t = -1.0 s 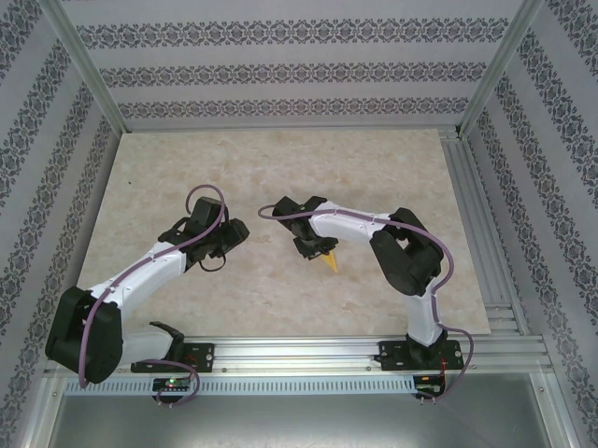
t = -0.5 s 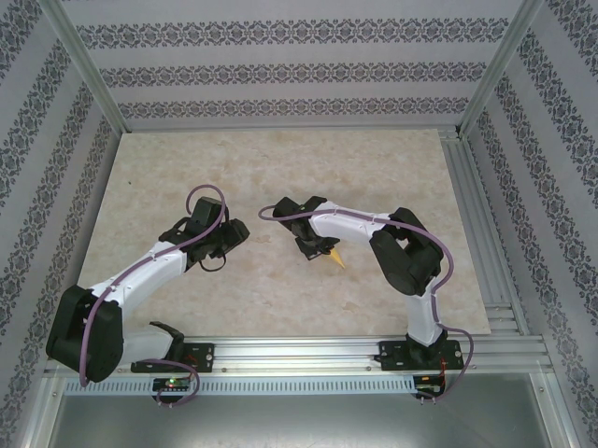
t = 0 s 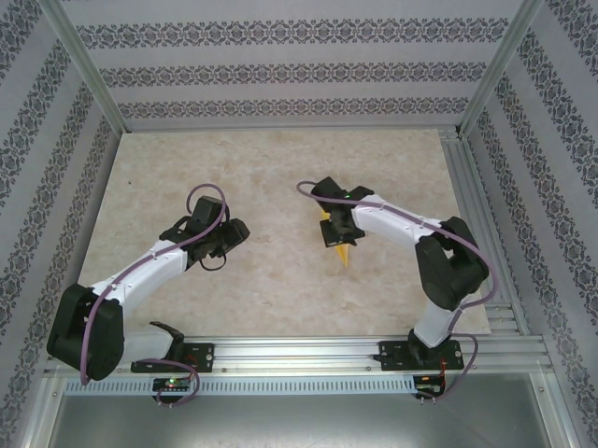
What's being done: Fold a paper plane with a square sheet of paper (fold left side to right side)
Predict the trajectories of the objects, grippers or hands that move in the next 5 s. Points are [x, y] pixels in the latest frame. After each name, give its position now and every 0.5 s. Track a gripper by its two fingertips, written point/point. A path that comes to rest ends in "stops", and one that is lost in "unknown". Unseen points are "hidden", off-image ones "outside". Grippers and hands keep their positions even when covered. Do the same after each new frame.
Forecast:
yellow paper plane: [335, 235] [345, 237] [342, 237] [339, 237] [339, 237] [339, 233] [340, 201] [341, 182] stops
robot's left gripper: [231, 243]/[244, 233] [232, 243]/[245, 234] [232, 243]/[245, 234] [232, 243]/[245, 234] [232, 244]/[245, 234] [233, 245]/[245, 235] [232, 245]/[245, 235] [221, 248]/[246, 230] stops
robot's right gripper: [338, 240]/[338, 240] [346, 245]/[348, 245] [339, 242]/[346, 242] [336, 243]/[344, 242] [336, 246]/[344, 245] [343, 243]/[344, 243] [340, 203]/[341, 203] [345, 185]/[345, 185] [342, 189]/[345, 188] [340, 188]/[347, 188] [343, 180]/[352, 179]

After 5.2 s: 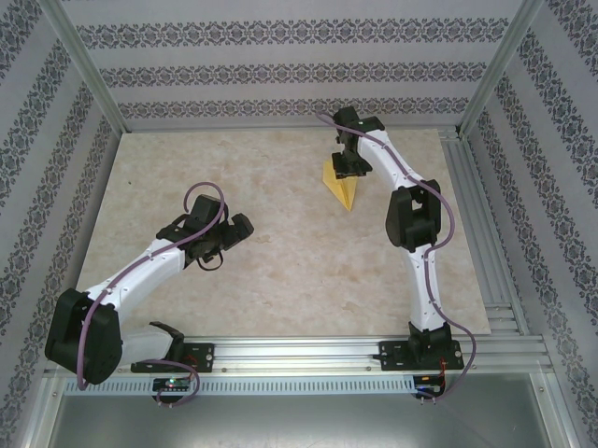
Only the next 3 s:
robot's left gripper: [219, 248]/[246, 230] [210, 233]/[238, 215] [157, 212]/[190, 194] [150, 218]/[185, 210] [163, 211]/[197, 208] [178, 206]/[210, 206] [178, 206]/[210, 206]
robot's right gripper: [342, 177]/[352, 176] [355, 171]/[370, 170] [393, 198]/[429, 203] [406, 215]/[439, 222] [394, 195]/[426, 197] stops

